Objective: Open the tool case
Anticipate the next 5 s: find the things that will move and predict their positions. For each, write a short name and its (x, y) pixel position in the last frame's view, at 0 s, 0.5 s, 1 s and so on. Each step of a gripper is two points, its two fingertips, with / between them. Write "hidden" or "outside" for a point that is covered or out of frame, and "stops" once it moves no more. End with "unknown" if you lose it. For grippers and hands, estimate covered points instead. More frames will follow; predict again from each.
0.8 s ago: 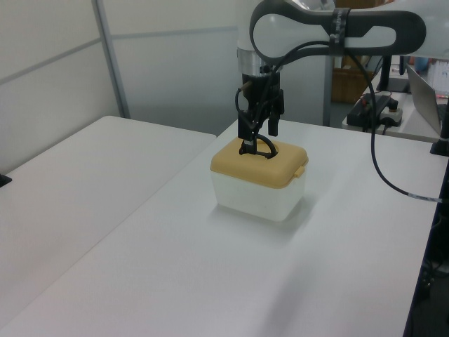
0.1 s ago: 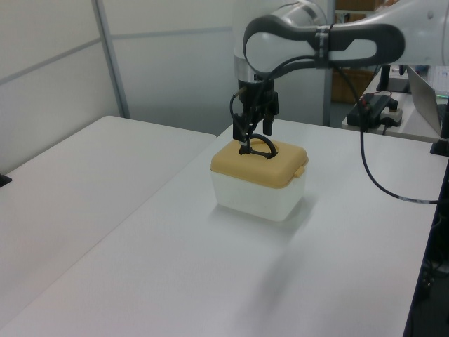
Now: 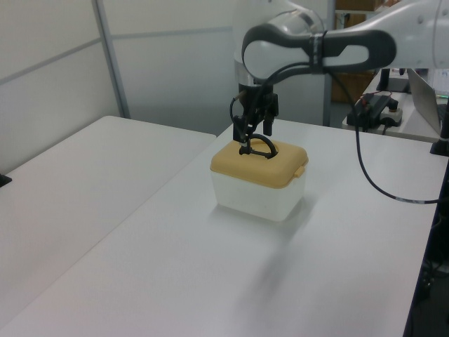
tan tool case lid with black handle: (259, 161) (259, 161) (259, 161) (259, 161) (259, 161) (258, 159) (255, 160) (253, 161) (253, 161) (253, 160) (245, 158)
gripper: (267, 135)/(247, 152) (280, 121)/(261, 137) (272, 126)/(256, 142) (266, 136)/(253, 150) (262, 143)/(256, 148) (261, 144)/(258, 146) (251, 132)/(248, 134) (247, 132)/(241, 137) (257, 133)/(249, 140) (253, 145)/(252, 147) (250, 137)/(249, 138)

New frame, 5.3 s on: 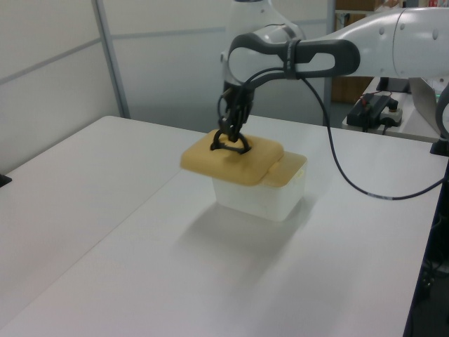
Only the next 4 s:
tan tool case lid with black handle: (232, 157) (219, 216) (214, 256) (211, 269) (212, 266) (215, 262) stops
gripper: (234, 141)/(232, 142) (216, 194)/(215, 196) (211, 241)/(209, 243) (212, 251)/(209, 257) (230, 211)/(220, 230) (265, 143)/(250, 165) (283, 113)/(267, 132) (295, 109)/(278, 127) (286, 122)/(270, 138)

